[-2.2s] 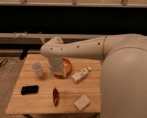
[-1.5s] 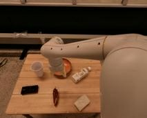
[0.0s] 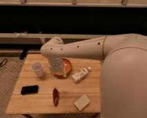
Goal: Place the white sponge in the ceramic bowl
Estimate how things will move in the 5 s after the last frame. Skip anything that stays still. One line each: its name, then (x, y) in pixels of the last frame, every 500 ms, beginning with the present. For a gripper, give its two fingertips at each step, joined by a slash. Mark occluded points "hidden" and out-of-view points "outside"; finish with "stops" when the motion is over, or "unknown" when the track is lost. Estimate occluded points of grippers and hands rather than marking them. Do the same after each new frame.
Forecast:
white sponge: (82, 103) (82, 103) (82, 103) (82, 103) (82, 103) (82, 103) (83, 104) (83, 104) (84, 104) stops
robot's right gripper: (51, 78)/(66, 76) (55, 80)/(69, 78) (63, 83)/(77, 83) (70, 85)/(84, 87) (76, 89)/(89, 93) (82, 95)/(94, 99) (83, 96)/(96, 102) (84, 96)/(96, 101) (82, 97)/(95, 101) (78, 99)/(90, 102) (78, 98)/(93, 102)

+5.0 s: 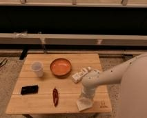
white sponge: (85, 104) (85, 105) (85, 105) (85, 105) (85, 105) (83, 101) (76, 90) (73, 76) (67, 68) hidden hidden
robot's right gripper: (78, 98)/(93, 102) (80, 97)/(96, 102) (80, 97)/(96, 102) (82, 98)/(94, 102) (87, 100)/(90, 101) (87, 98)/(88, 98) (80, 87)/(81, 87) (75, 72)/(76, 72) (70, 63)/(71, 63) (64, 63)/(70, 62) (59, 61)/(72, 59)

